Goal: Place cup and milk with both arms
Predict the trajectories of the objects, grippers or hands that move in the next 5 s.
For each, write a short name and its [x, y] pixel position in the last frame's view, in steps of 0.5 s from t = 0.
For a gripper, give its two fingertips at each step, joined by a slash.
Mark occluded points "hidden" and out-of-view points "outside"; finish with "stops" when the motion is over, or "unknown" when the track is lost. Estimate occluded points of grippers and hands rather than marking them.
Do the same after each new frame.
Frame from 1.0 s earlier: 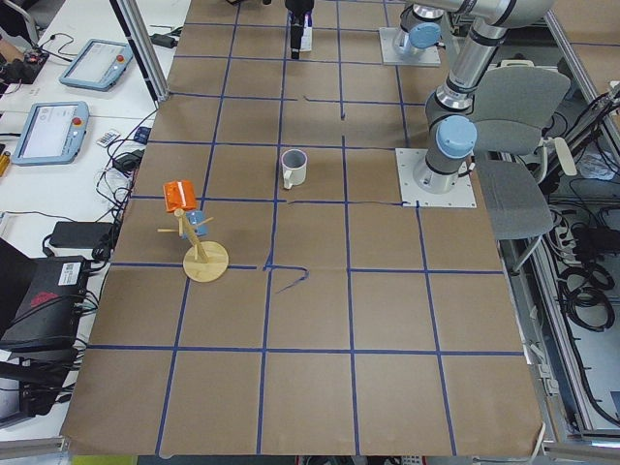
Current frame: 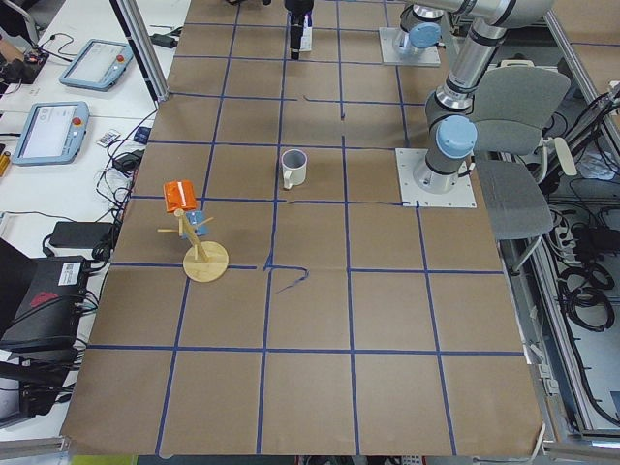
robot's left gripper: [295, 61]/[296, 43] [295, 61]/[297, 43] [295, 61]/[296, 43] [294, 61]/[296, 43] [294, 61]/[296, 43] [294, 63]/[296, 45] [298, 76]/[300, 58] [297, 127]/[299, 108] [302, 156]/[305, 138] [300, 158]/[302, 150] [294, 152]/[294, 151]
robot's right gripper: outside outside outside outside outside outside outside [294, 9]/outside [300, 11]/outside [301, 14]/[299, 3] [301, 17]/[299, 9]

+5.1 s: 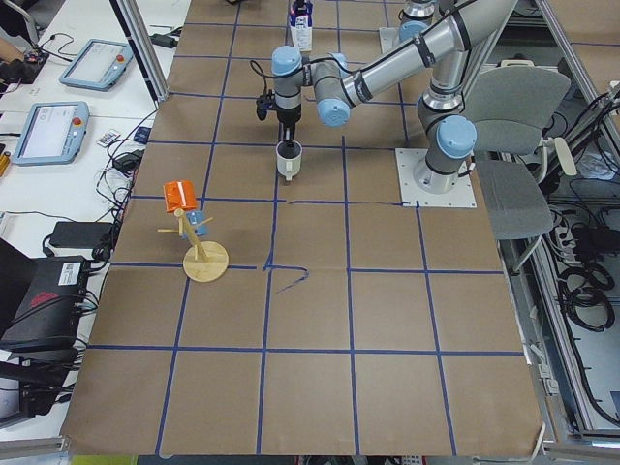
white mug: [289, 159] [282, 135] [276, 111] [270, 89] stops
blue and white milk carton: [301, 26] hidden hidden hidden [301, 17] [287, 33] [270, 49] [263, 59] [264, 61] stops
robot's left gripper: [291, 148]/[291, 147] [282, 109]/[282, 109] [270, 80]/[270, 80] [268, 81]/[266, 76] [262, 80]/[257, 63] [272, 82]/[273, 64] [293, 70]/[296, 52] stops
robot's right gripper: [301, 17]/[300, 10] [299, 10]/[299, 6] outside outside [280, 3]/[280, 1] [267, 29]/[268, 26] [263, 47]/[263, 44] [265, 56]/[266, 53] [267, 59]/[267, 55] [266, 59]/[268, 48] [265, 25]/[265, 13]

